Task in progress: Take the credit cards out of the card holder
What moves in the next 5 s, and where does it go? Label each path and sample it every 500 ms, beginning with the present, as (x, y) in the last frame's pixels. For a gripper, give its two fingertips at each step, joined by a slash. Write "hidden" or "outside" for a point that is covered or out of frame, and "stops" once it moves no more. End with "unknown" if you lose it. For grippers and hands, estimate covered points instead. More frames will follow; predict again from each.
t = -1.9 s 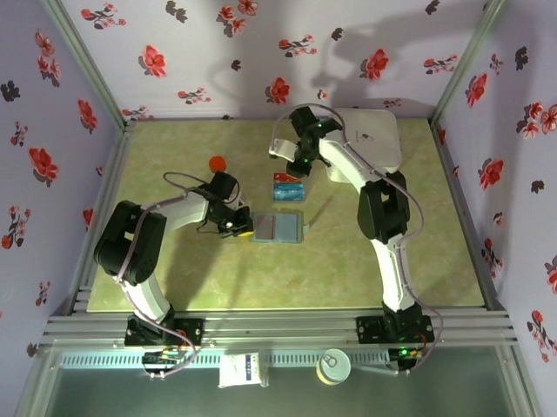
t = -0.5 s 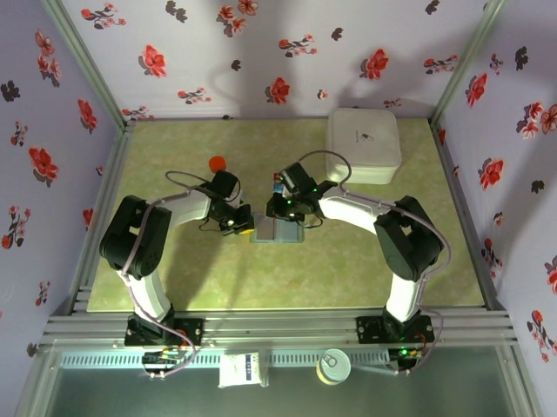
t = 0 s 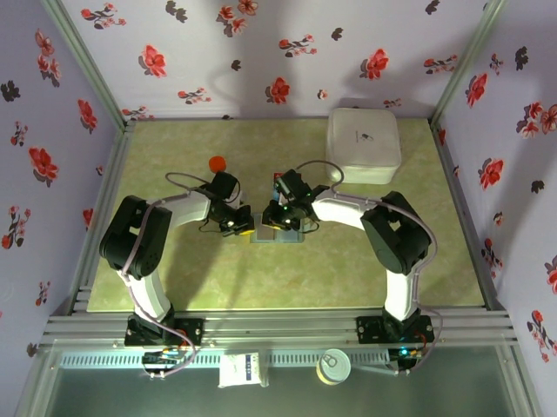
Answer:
robot's left gripper: (253, 230)/(253, 230) (253, 230)/(253, 230) (253, 230)/(253, 230) (255, 223)/(255, 223) (262, 224)/(266, 222) (260, 226)/(265, 223) (261, 228)/(267, 225) (264, 225)/(268, 223) (276, 220)/(283, 218) (285, 225)/(293, 222) (290, 223)/(297, 220)
robot's right gripper: (265, 223)/(271, 225) (265, 227)/(272, 229) (270, 229)/(277, 230) (272, 229)/(277, 230) (274, 229)/(278, 230) (274, 228)/(278, 230) (274, 228)/(278, 230) (274, 227)/(278, 229) (289, 216)/(294, 219) (299, 215)/(305, 218) (301, 217)/(308, 220)

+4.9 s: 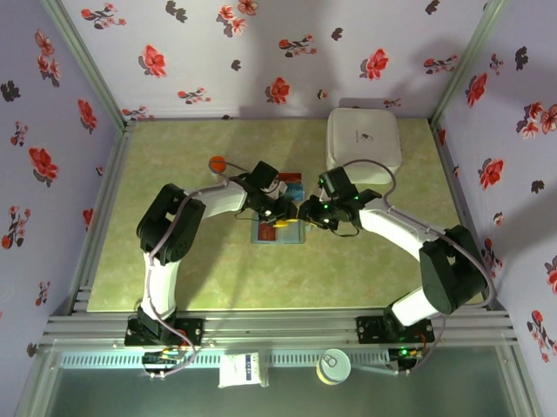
robot's left gripper: (289, 223)/(297, 220) (287, 222)/(294, 219) (263, 218)/(269, 215) (258, 224)/(258, 224) (257, 226)/(257, 226) (257, 226)/(257, 226) (257, 226)/(257, 226) (256, 227)/(256, 227) (260, 229)/(260, 229) stops
robot's right gripper: (301, 216)/(308, 220) (300, 220)/(307, 223) (278, 220)/(284, 222) (271, 222)/(277, 224) (270, 224)/(276, 226) (269, 226)/(273, 228) (268, 227)/(273, 229) (271, 228)/(276, 229) stops

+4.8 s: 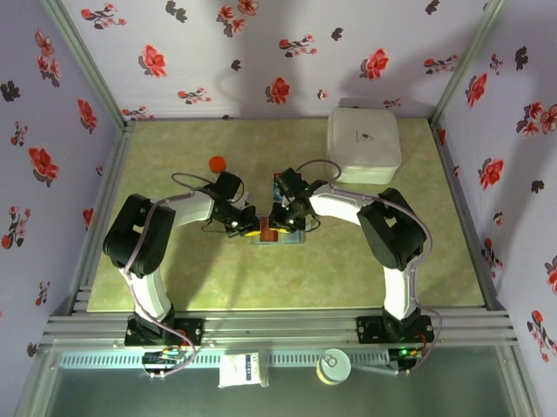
red credit card: (269, 228) (269, 228) (269, 228) (269, 228) (269, 228) (269, 227) (271, 226) (275, 226) (279, 226) (282, 227) (285, 221)
robot's right gripper: (273, 228)/(279, 229) (273, 228)/(279, 229) (273, 228)/(280, 229) (272, 227)/(278, 229) (274, 225)/(277, 227) (275, 224)/(276, 224) (278, 223)/(279, 224) (285, 222)/(285, 222) (288, 221)/(288, 221) (285, 221)/(285, 221) (289, 217)/(289, 217)

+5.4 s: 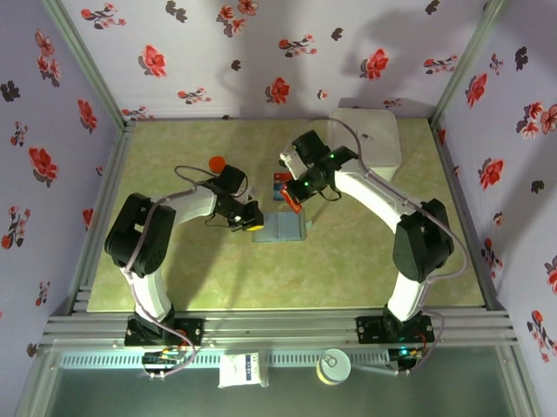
red credit card: (292, 200) (296, 178) (289, 172) stops
robot's left gripper: (262, 226)/(263, 226) (252, 220)/(254, 219) (244, 220)/(247, 218) (241, 222)/(244, 221) (240, 222)/(242, 220) (240, 222)/(242, 220) (239, 222)/(242, 220) (239, 221)/(241, 220) (232, 220)/(235, 218) (195, 214)/(219, 202) (166, 207)/(193, 196)
robot's right gripper: (293, 195)/(293, 195) (294, 173)/(295, 173) (289, 168)/(289, 167) (289, 173)/(289, 173) (288, 170)/(288, 170) (287, 168)/(287, 168) (286, 166)/(286, 166) (288, 175)/(288, 171) (288, 164)/(291, 153) (304, 178)/(322, 155) (341, 197)/(368, 186)

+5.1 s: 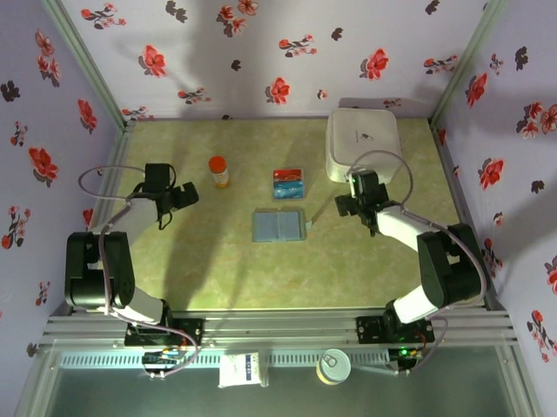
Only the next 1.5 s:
robot's left gripper: (162, 205)/(190, 194) (145, 193)/(175, 185) (146, 199)/(174, 192) (155, 197)/(184, 194)
robot's right gripper: (346, 200)/(374, 191) (362, 193)/(393, 192) (375, 191)/(405, 196) (374, 191)/(404, 196)

